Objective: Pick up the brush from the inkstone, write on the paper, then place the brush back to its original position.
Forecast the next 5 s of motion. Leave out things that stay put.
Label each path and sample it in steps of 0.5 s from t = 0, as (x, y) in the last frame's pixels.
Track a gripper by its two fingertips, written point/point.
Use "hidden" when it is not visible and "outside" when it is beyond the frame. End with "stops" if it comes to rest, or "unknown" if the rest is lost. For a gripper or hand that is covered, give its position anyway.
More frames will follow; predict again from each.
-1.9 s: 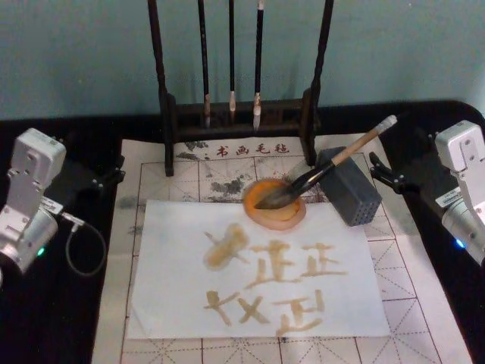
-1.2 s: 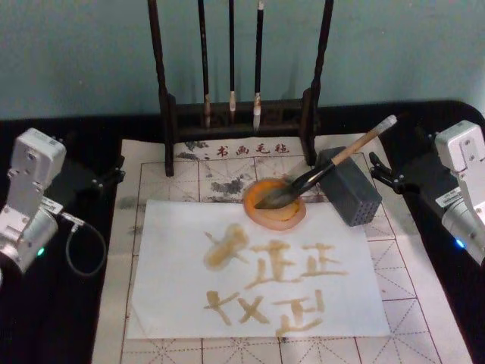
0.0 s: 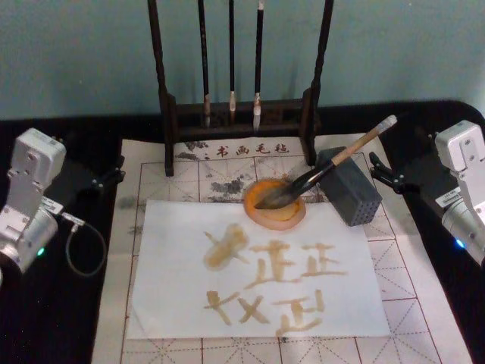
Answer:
right gripper: (372, 155)/(418, 127) (373, 154)/(418, 127) (369, 159)/(410, 137) (365, 153)/(391, 147) (364, 137)/(373, 146) (363, 127)/(366, 146) (358, 125)/(361, 145) (355, 123)/(358, 144) (355, 121)/(358, 142) stops

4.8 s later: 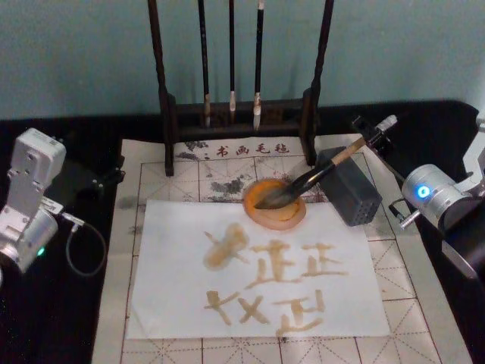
large calligraphy brush with wooden handle: (324, 165) (324, 165) (324, 165) (325, 159) (328, 143) (332, 134) (343, 150) (354, 171) (360, 196) (361, 214) (362, 228)
right gripper: (355, 121)/(358, 141) (359, 125)/(361, 138) (362, 128)/(362, 136) (362, 122)/(362, 126) (359, 100)/(361, 103) (357, 86)/(360, 88) (362, 106)/(366, 103) (366, 128)/(373, 120) (366, 157)/(375, 147) (365, 179)/(374, 167) (364, 196)/(373, 182)

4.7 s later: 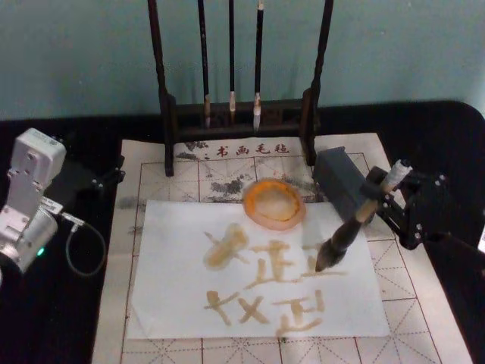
large calligraphy brush with wooden handle: (361, 220) (362, 233) (361, 240) (359, 243) (361, 245) (369, 247) (376, 247) (382, 245) (386, 245) (387, 251) (388, 258)
right gripper: (365, 187)/(374, 174) (363, 202)/(372, 188) (360, 212)/(369, 197) (359, 215)/(368, 200) (361, 217)/(370, 202) (369, 217)/(378, 203) (376, 218)/(385, 203) (382, 217)/(391, 202) (386, 217)/(395, 202) (387, 223)/(395, 208) (388, 231)/(396, 216)

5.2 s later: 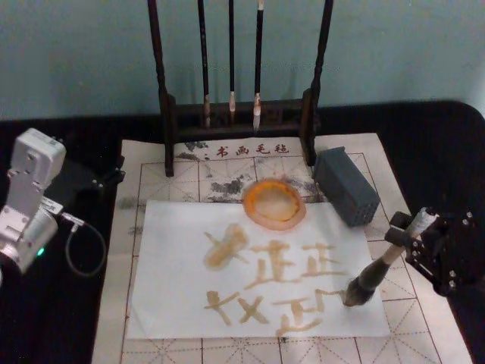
large calligraphy brush with wooden handle: (389, 260) (391, 255) (393, 215) (387, 156) (373, 125) (356, 125) (337, 136) (330, 145) (326, 153) (324, 158) (323, 162)
right gripper: (389, 234)/(397, 218) (393, 228)/(401, 213) (403, 182)/(411, 168) (406, 114)/(416, 104) (397, 76)/(406, 70) (382, 75)/(389, 75) (366, 87)/(371, 90) (364, 100)/(367, 104) (365, 113)/(366, 119) (364, 120)/(365, 126) (362, 124)/(363, 130)

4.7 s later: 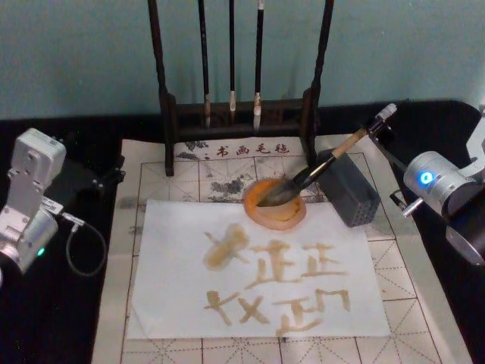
right gripper: (364, 122)/(365, 127) (361, 126)/(361, 131) (360, 127)/(361, 132) (358, 126)/(360, 133) (353, 120)/(357, 136) (351, 116)/(355, 138) (352, 118)/(357, 140) (364, 129)/(367, 149) (365, 139)/(376, 151) (346, 182)/(382, 155) (343, 199)/(377, 164)

